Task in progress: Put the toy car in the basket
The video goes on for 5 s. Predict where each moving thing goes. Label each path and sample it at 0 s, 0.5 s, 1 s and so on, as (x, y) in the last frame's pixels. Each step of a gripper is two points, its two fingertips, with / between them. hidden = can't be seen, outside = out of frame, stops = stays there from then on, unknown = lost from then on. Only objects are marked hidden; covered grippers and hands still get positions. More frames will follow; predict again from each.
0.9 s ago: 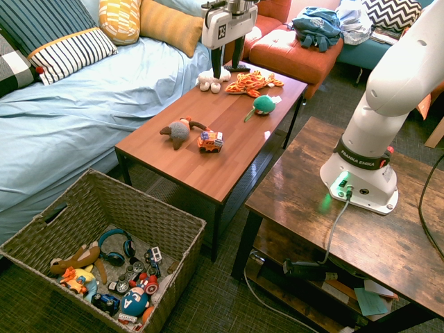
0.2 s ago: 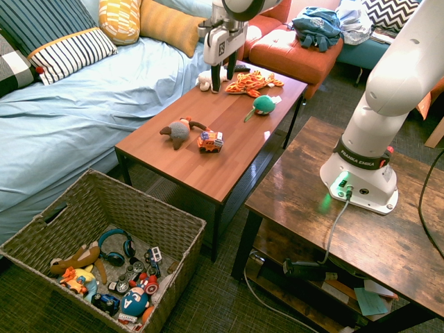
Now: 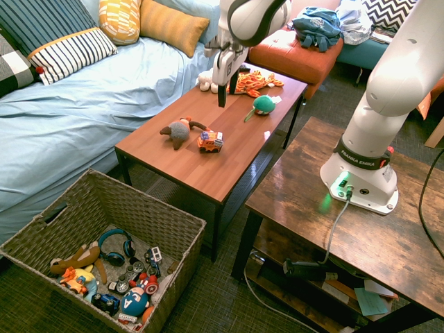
orange toy car: (210, 142) (210, 142) (210, 142) (210, 142) (210, 142) (217, 137) (169, 154) (138, 193) (128, 234) (128, 269) (132, 277)
robot gripper: (221, 107)/(232, 94) (201, 139)/(209, 124) (203, 151)/(210, 135) (205, 154)/(211, 136) (209, 149)/(213, 137) (215, 143)/(219, 132) (163, 162)/(170, 147) (130, 202)/(138, 187) (117, 240)/(126, 226) (97, 247)/(106, 231) (83, 217)/(95, 204)

